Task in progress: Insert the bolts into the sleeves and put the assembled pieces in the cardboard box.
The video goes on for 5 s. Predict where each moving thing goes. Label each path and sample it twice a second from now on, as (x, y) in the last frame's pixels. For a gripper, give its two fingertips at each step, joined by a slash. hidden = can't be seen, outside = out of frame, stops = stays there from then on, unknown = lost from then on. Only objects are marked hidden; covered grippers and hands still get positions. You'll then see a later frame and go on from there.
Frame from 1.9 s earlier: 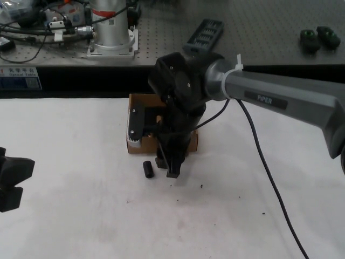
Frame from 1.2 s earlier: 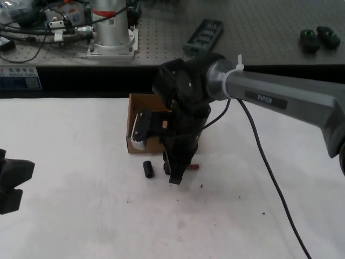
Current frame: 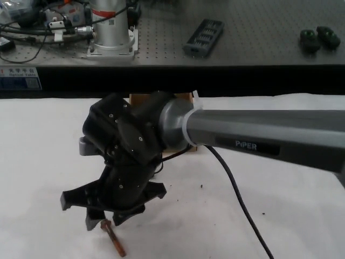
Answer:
copper-colored bolt: (114, 238) (114, 238) (114, 238) (114, 238) (114, 238) (114, 239) (99, 201) (62, 150) (36, 153) (20, 139) (12, 138)
black cylindrical sleeve: (148, 169) (148, 169) (148, 169) (148, 169) (148, 169) (148, 169) (148, 169) (148, 169) (148, 170) (151, 171) (157, 172)
robot's left gripper: outside outside/(7, 160) (79, 225)/(99, 212) (95, 238)/(116, 227) (104, 235)/(120, 227) (104, 249)/(112, 245) (117, 224)/(122, 222) (60, 142)/(65, 139) (38, 157)/(43, 155) (11, 130)/(15, 127) (4, 131)/(8, 128)
robot's right gripper: (95, 221)/(106, 220) (147, 196)/(163, 191) (238, 101)/(256, 96) (248, 184)/(265, 183) (251, 188)/(269, 187) (251, 187)/(268, 186) (236, 180)/(252, 178) (170, 156)/(185, 154) (145, 177)/(160, 173) (144, 179)/(159, 175) (154, 177)/(163, 174)

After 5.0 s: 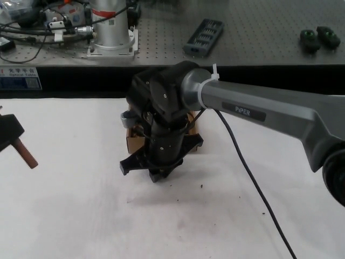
copper-colored bolt: (12, 138) (14, 143) (12, 142) (12, 142) (12, 142) (14, 138) (77, 119) (164, 103) (179, 121) (173, 117) (167, 103)
black cylindrical sleeve: (157, 172) (166, 181) (172, 197) (170, 198) (170, 198) (176, 185) (189, 183) (201, 188) (191, 162) (191, 164) (191, 166)
robot's left gripper: (4, 131)/(8, 128) (5, 136)/(9, 133) (3, 136)/(8, 132) (3, 135)/(7, 132) (3, 135)/(7, 132) (3, 135)/(7, 132) (56, 126)/(60, 124) (172, 97)/(175, 96) (179, 117)/(182, 116) (174, 117)/(176, 116) (169, 102)/(171, 101)
robot's right gripper: (154, 177)/(163, 174) (165, 187)/(171, 185) (169, 205)/(177, 201) (163, 204)/(177, 197) (159, 200)/(172, 193) (169, 196)/(174, 193) (183, 145)/(188, 143) (196, 186)/(199, 185) (187, 161)/(188, 160) (186, 163)/(187, 161) (186, 167)/(187, 163)

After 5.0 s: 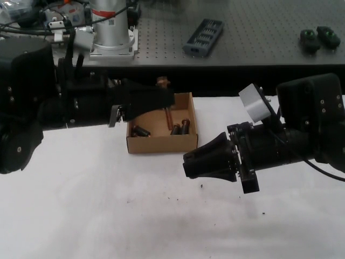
copper-colored bolt: (167, 103) (166, 108) (166, 112) (165, 117) (165, 108) (164, 102) (164, 102) (164, 106) (164, 114) (165, 117) (166, 120)
black cylindrical sleeve: (191, 166) (185, 165) (179, 164) (173, 163) (172, 156) (171, 151) (172, 149) (173, 149) (173, 151) (173, 153) (172, 155)
robot's left gripper: (169, 102)/(171, 101) (175, 108)/(177, 108) (170, 114)/(172, 115) (169, 114)/(171, 115) (166, 111)/(168, 112) (167, 100)/(169, 100) (161, 100)/(163, 100) (166, 103)/(168, 103) (166, 108)/(168, 108) (166, 112)/(168, 113) (167, 116)/(169, 117)
robot's right gripper: (186, 167)/(187, 163) (185, 167)/(186, 163) (172, 177)/(172, 173) (168, 163)/(169, 159) (168, 161)/(168, 157) (166, 151)/(166, 147) (168, 148)/(169, 144) (168, 148)/(169, 145) (168, 150)/(168, 147) stops

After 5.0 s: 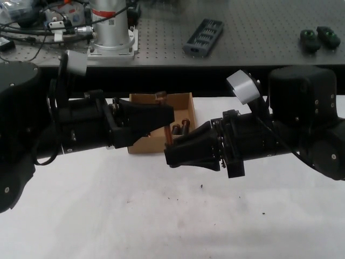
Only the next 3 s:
copper-colored bolt: (166, 120) (168, 122) (175, 133) (171, 124) (166, 117) (162, 110) (163, 111)
black cylindrical sleeve: (172, 155) (170, 139) (175, 128) (170, 119) (165, 112) (161, 105) (162, 106)
robot's left gripper: (167, 116)/(169, 117) (169, 118)/(171, 120) (154, 111)/(172, 119) (59, 85)/(82, 85) (46, 76)/(61, 78) (16, 106)/(33, 109) (7, 117)/(24, 121)
robot's right gripper: (168, 152)/(168, 149) (165, 135)/(165, 132) (170, 123)/(171, 121) (155, 103)/(158, 103) (163, 112)/(167, 113) (160, 108)/(164, 108) (159, 107)/(163, 107)

